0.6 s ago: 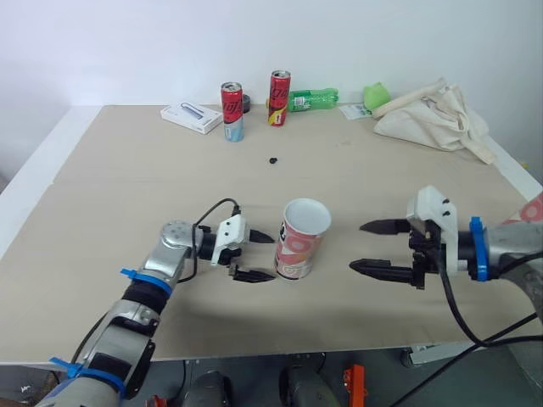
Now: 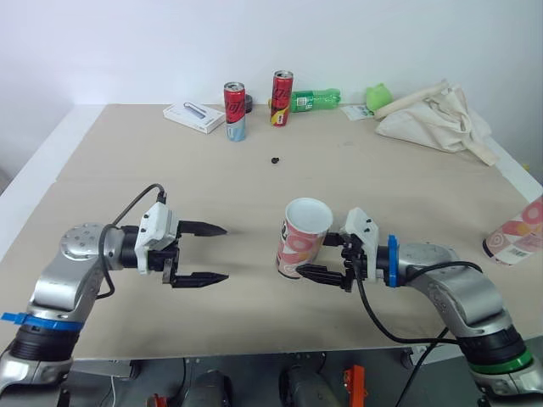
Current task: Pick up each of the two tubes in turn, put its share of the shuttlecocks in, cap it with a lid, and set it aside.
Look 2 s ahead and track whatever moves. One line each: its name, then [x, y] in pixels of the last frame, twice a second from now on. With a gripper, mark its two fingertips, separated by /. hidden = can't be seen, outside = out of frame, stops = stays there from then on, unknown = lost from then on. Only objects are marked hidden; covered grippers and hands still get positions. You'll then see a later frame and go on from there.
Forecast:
pink patterned tube with white lid: [302, 239] [300, 233] [368, 196] [419, 179] [429, 191]
left gripper: [227, 231]/[229, 276] [221, 238]/[224, 281] [226, 230]/[233, 271] [236, 223]/[245, 262] [245, 217]/[256, 254]
right gripper: [305, 237]/[295, 270] [298, 231]/[289, 257] [364, 195]/[347, 214] [414, 183]/[391, 201] [423, 203]/[399, 220]

